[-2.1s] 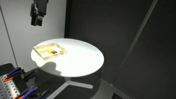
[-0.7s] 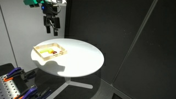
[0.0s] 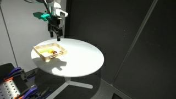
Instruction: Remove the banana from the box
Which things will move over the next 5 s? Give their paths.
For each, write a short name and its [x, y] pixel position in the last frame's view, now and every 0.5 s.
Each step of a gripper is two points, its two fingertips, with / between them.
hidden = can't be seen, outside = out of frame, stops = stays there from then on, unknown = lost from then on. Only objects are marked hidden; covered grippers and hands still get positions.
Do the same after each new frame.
gripper: [58, 41]/[52, 38] [57, 44]/[50, 41] [54, 43]/[48, 41] [54, 43]/[47, 41] [53, 44]/[47, 41] [52, 45]/[45, 42] [52, 46]/[45, 43] [50, 46]/[44, 44] [51, 46]/[45, 44] [51, 47]/[45, 45] [52, 48]/[46, 46]

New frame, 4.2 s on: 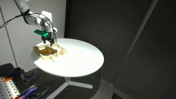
gripper: [51, 46]/[45, 44] [52, 48]/[45, 45] [51, 48]/[45, 46] [49, 48]/[44, 45] [48, 48]/[45, 46] [48, 51]/[44, 49] [48, 50]/[45, 48] [48, 50]/[45, 47] [47, 50]/[45, 47] stops

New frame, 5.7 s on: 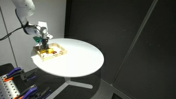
yellow banana: [46, 51] [47, 51] [47, 49] [48, 45] [50, 42] [51, 40] [53, 38] [54, 37] [56, 38] [58, 41] [60, 45]
gripper: [47, 52]/[45, 49] [47, 51]/[46, 50] [48, 49]/[46, 48] [48, 46]/[47, 45] [50, 42]/[49, 41] [51, 40]/[50, 39] [53, 38]/[51, 37] [54, 37]/[52, 36] [56, 38]/[54, 37] [59, 41]/[57, 40] [61, 46]/[59, 44]

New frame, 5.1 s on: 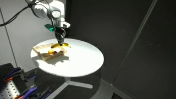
yellow banana: [61, 45] [61, 45] [61, 46] [63, 48] [63, 53] [64, 57] [65, 61] [66, 63] [67, 65] [67, 67] [67, 68]
gripper: [61, 46]/[59, 44] [61, 46]/[59, 44] [61, 46]/[59, 45] [63, 48]/[61, 47] [63, 53]/[62, 51] [64, 58]/[63, 56] [66, 61]/[65, 59] [67, 63]/[65, 61] [67, 66]/[66, 64] [67, 67]/[66, 65] [68, 67]/[66, 66]

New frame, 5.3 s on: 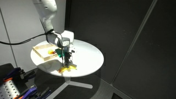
gripper: [68, 68]/[66, 65] [69, 67]/[66, 63] [68, 65]/[65, 61] [66, 60]/[63, 56] [64, 56]/[60, 52] [61, 52]/[57, 49] [59, 49]/[55, 46] [57, 47]/[52, 44] [54, 44]/[49, 41] [51, 40]/[45, 37] [51, 36]/[43, 33]

